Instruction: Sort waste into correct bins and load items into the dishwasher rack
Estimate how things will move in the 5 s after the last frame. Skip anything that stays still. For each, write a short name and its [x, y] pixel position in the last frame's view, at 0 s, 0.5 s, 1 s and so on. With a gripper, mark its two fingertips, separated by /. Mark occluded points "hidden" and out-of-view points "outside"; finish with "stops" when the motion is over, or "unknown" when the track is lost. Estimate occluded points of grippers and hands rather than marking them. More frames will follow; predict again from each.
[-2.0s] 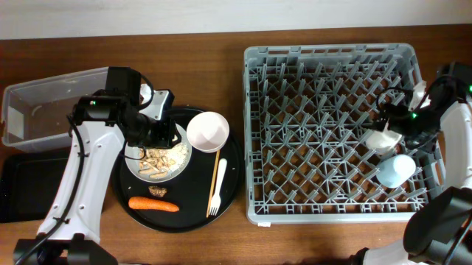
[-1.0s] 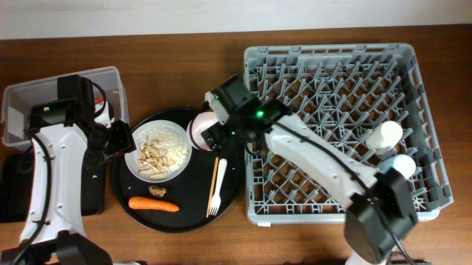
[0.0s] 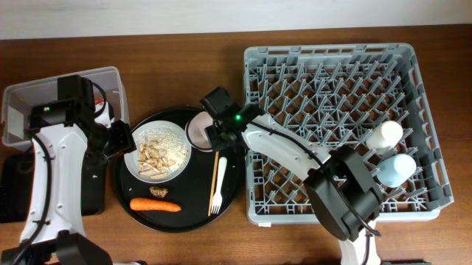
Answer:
pink bowl: [207, 132] [202, 142] [216, 116] hidden hidden hidden hidden hidden [340, 102] stops
white plastic fork: [219, 185] [221, 180] [221, 180] [221, 180] [221, 180] [221, 180] [221, 180] [221, 180] [221, 180] [221, 180] [226, 175]
wooden chopstick: [214, 176] [215, 171] [212, 170] [206, 169] stops
robot's left gripper: [112, 157]/[135, 148] [112, 157]/[135, 148] [112, 157]/[135, 147] [112, 157]/[135, 147] [112, 157]/[135, 147] [112, 156]/[135, 147] [113, 156]/[138, 146] [123, 156]/[148, 148] [106, 164]/[134, 152] stops
robot's right gripper: [213, 139]/[228, 132] [220, 136]/[221, 136] [246, 106]/[247, 106] [393, 84]/[393, 84] [392, 97]/[392, 97] [338, 115]/[355, 114] [327, 113]/[363, 115] [252, 142]/[285, 134] [201, 182]/[231, 171] [214, 184]/[230, 180] [221, 182]/[225, 181]

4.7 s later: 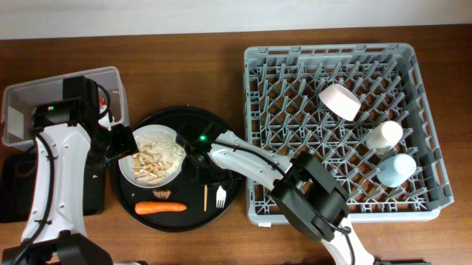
white plastic fork: [221, 180] [229, 172] [248, 164] [263, 160] stops
wooden chopstick: [206, 169] [206, 169] [206, 169] [206, 169] [207, 169] [208, 169] [219, 166] [235, 162] [252, 158] [259, 156] [259, 156]
robot's left gripper: [106, 164]/[134, 152] [106, 164]/[134, 152] [106, 163]/[134, 152] [106, 163]/[134, 152] [106, 163]/[134, 152] [106, 164]/[134, 152] [106, 164]/[134, 152] [106, 163]/[134, 152] [106, 163]/[134, 152] [111, 159]/[139, 147] [159, 149]/[187, 146]
robot's right gripper: [218, 183]/[228, 181] [223, 181]/[227, 180] [256, 150]/[261, 149] [255, 155]/[269, 153] [202, 149]/[220, 145] [200, 170]/[215, 167] [212, 172]/[212, 172] [249, 139]/[249, 139] [258, 144]/[269, 143] [290, 121]/[311, 123] [347, 129]/[369, 133]

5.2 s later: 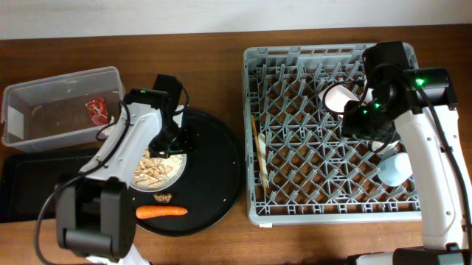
pale grey plate: [153, 160] [153, 160] [156, 160] [156, 160] [153, 161] [150, 163] [143, 164] [136, 165] [111, 170] [80, 176] [63, 177]
rice and peanut shells: [156, 163] [156, 163] [159, 163] [159, 164] [156, 165] [153, 166] [147, 167] [140, 168] [115, 175] [84, 182] [69, 189]
brown food scrap: [163, 198] [163, 198] [163, 198] [162, 198] [158, 200] stops
orange carrot: [162, 212] [162, 212] [162, 212] [161, 212] [155, 214] [150, 215] [153, 216] [156, 218] stops
robot's left gripper: [168, 155]/[195, 152] [178, 156]/[203, 153] [189, 162]/[213, 160] [189, 162]/[201, 162] [190, 162]/[190, 162] [182, 167]/[182, 167] [177, 171]/[177, 171] [170, 169]/[170, 169] [136, 163]/[136, 163] [108, 159]/[108, 159] [89, 154]/[89, 154]

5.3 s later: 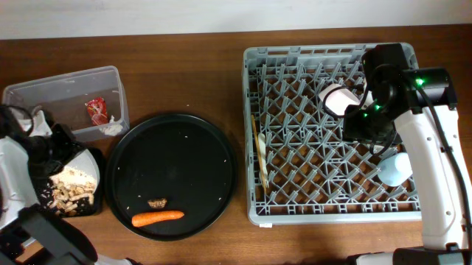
pale grey plate: [65, 172] [62, 166] [56, 162] [68, 157] [94, 146] [179, 116] [257, 85] [273, 106] [265, 113] stops
robot's left gripper: [86, 147]/[86, 147] [67, 145]/[67, 145] [49, 148]/[49, 148] [47, 146]/[47, 146] [105, 130]/[105, 130] [199, 147]/[199, 147] [263, 98]/[263, 98] [301, 121]/[301, 121] [260, 122]/[261, 122] [191, 130]/[209, 125] [85, 163]/[115, 144]
robot's right gripper: [347, 136]/[369, 139] [347, 136]/[369, 139] [347, 136]/[370, 139] [347, 137]/[370, 140] [347, 138]/[370, 141] [347, 138]/[370, 141] [370, 142]/[394, 146] [401, 146]/[425, 157] [401, 146]/[424, 156] [401, 146]/[424, 156] [306, 138]/[325, 135]

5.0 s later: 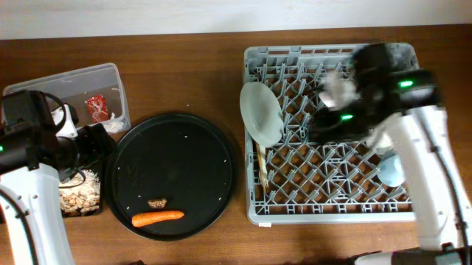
brown food scrap: [157, 203] [157, 203] [157, 203] [157, 203] [160, 200] [158, 195] [113, 183] [90, 185] hidden hidden hidden
orange carrot: [157, 218] [157, 218] [157, 218] [159, 221] [159, 220] [159, 219] [159, 219] [159, 219] [159, 219] [159, 219] [139, 198]
robot's left gripper: [85, 163]/[115, 144] [82, 170]/[113, 150] [135, 209]/[161, 190] [154, 211]/[172, 195] [156, 200]/[164, 194] [156, 198]/[157, 197] [105, 173]/[106, 172] [70, 190]/[79, 178] [120, 190]/[131, 178] [162, 222]/[174, 211] [157, 204]/[162, 199]
robot's right gripper: [306, 138]/[325, 135] [222, 178]/[240, 162] [312, 141]/[337, 139] [328, 146]/[353, 146] stops

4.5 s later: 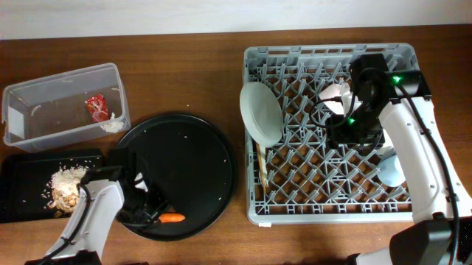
orange carrot: [159, 219] [139, 198] [119, 177] [98, 173] [83, 184] [67, 196] [62, 194] stops
round black tray: [171, 177] [174, 172] [178, 167] stops
robot's left gripper: [162, 222]/[174, 211] [157, 204]/[162, 199] [145, 190]/[150, 186] [74, 179]/[78, 174] [65, 199]/[68, 193] [71, 199]/[82, 176] [153, 162]/[187, 159] [141, 160]/[180, 161] [124, 178]/[167, 181] stops
robot's right gripper: [328, 146]/[353, 146] [328, 146]/[353, 146] [328, 147]/[353, 147] [328, 147]/[353, 147] [328, 147]/[353, 147] [328, 148]/[353, 148] [323, 147]/[357, 147] [332, 133]/[373, 132] [349, 186]/[393, 185] [350, 186]/[394, 185] [351, 177]/[397, 173]

